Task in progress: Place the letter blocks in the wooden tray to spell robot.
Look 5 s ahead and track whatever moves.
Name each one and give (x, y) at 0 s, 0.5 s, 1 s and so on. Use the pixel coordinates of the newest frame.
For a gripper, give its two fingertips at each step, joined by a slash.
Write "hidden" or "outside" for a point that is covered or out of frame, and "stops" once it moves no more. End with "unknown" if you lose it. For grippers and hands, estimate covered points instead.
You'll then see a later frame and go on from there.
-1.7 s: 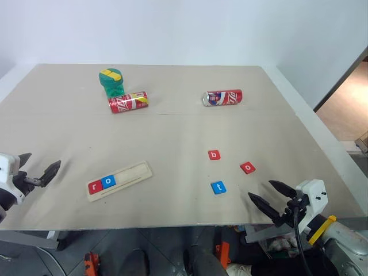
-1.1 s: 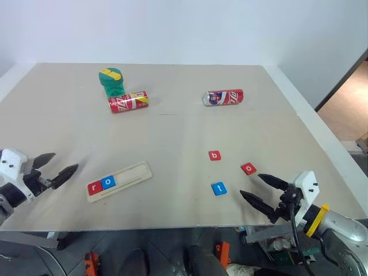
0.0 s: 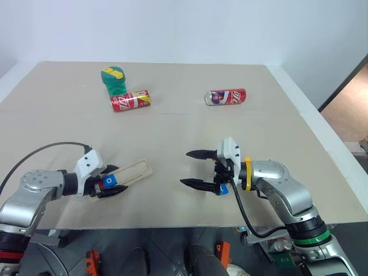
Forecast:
wooden tray: (121, 180) (145, 176) (170, 171) stops
red letter r block: (97, 187) (121, 178) (146, 169) (149, 166) stops
blue letter o block: (109, 181) (134, 175) (158, 168) stops
red letter b block: hidden hidden (220, 155) (220, 155) (220, 155) (220, 155) (219, 156) (219, 156) (216, 159) (215, 163) (215, 163)
left gripper: (120, 168)/(128, 186) (145, 164)/(150, 183) (170, 160)/(172, 181) (174, 154)/(179, 177) (171, 148)/(182, 170) (158, 147)/(174, 164) (157, 146)/(175, 166) (157, 145)/(175, 167) (165, 161)/(177, 187) (168, 163)/(179, 191) (173, 166)/(182, 196)
right gripper: (186, 154)/(179, 181) (194, 151)/(186, 176) (202, 148)/(194, 172) (214, 144)/(206, 166) (221, 143)/(216, 162) (220, 146)/(213, 164) (216, 149)/(211, 163) (213, 152)/(209, 162) (210, 153)/(207, 163) (217, 147)/(211, 159) (221, 142)/(213, 159)

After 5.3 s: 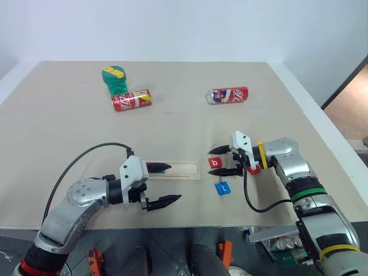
red letter b block: (215, 163) (213, 160) (208, 163) (186, 152) (165, 164) (170, 165) (171, 164) (171, 166) (171, 166) (168, 166) (168, 166)
red letter o block: (254, 169) hidden hidden (248, 166) hidden hidden hidden hidden (255, 168) (249, 165) (244, 164)
left gripper: (172, 167)/(182, 195) (170, 166)/(181, 194) (170, 165)/(181, 193) (139, 156)/(156, 175) (135, 157)/(155, 172) (136, 158)/(156, 174) (139, 158)/(159, 175) (145, 163)/(162, 183) (159, 175)/(171, 204) (168, 171)/(180, 199) (169, 171)/(181, 198)
right gripper: (208, 153)/(208, 172) (210, 153)/(206, 169) (209, 159)/(206, 169) (189, 147)/(185, 158) (166, 158)/(164, 170) (171, 159)/(168, 171) (172, 159)/(170, 170) (193, 148)/(185, 164) (250, 128)/(228, 135) (262, 162)/(241, 165) (249, 162)/(233, 164)

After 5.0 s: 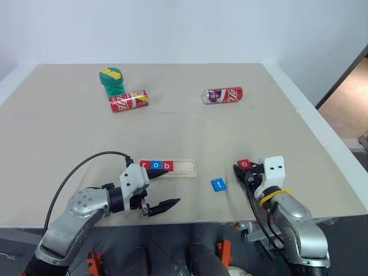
red letter o block: (244, 164) (226, 163) (208, 161) (207, 161) (208, 161) (208, 159) (207, 157) (197, 156) (180, 163) (179, 164) (176, 166)
left gripper: (169, 171)/(181, 198) (168, 174)/(179, 201) (167, 175)/(179, 202) (167, 168)/(180, 194) (164, 167)/(179, 192) (164, 168)/(179, 193) (165, 170)/(179, 195) (156, 170)/(172, 192) (150, 164)/(168, 183) stops
right gripper: (249, 162)/(233, 164) (231, 160)/(218, 162) (213, 156)/(198, 158) (206, 145)/(202, 164) (206, 152)/(204, 166) (207, 153)/(205, 164) (208, 152)/(204, 162) (199, 151)/(195, 162) (180, 157)/(178, 169) (179, 158)/(177, 170) (176, 158)/(173, 172)

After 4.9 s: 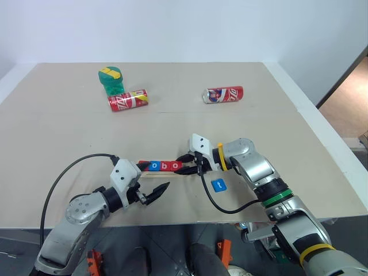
blue letter t block: (220, 185) (220, 185) (220, 185) (220, 185) (220, 185) (222, 187) (222, 187) (224, 188) (211, 177) (191, 161) (194, 161)
left gripper: (151, 163)/(170, 182) (151, 164)/(170, 183) (153, 168)/(170, 188) (152, 170)/(168, 190) (152, 171)/(168, 191) (163, 182)/(174, 209) (166, 180)/(177, 208) (164, 180)/(176, 207) (161, 178)/(173, 204) (157, 173)/(170, 197) (155, 172)/(169, 195)
right gripper: (176, 160)/(174, 172) (175, 152)/(172, 171) (176, 145)/(171, 162) (176, 162)/(173, 169) (170, 166)/(170, 169) (219, 162)/(223, 186) (213, 171)/(214, 196) (218, 178)/(214, 195) (208, 170)/(203, 183) (188, 155)/(183, 166) (192, 155)/(186, 165)

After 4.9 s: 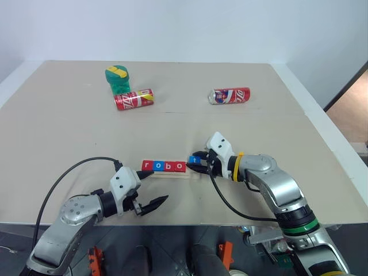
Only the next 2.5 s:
blue letter t block: (194, 160) (193, 165) (193, 167) (194, 168) (192, 168) (189, 167)
right gripper: (192, 154)/(186, 164) (190, 158)/(185, 169) (197, 151)/(189, 163) (204, 143)/(193, 157) (201, 165)/(196, 173) (188, 171)/(187, 174)

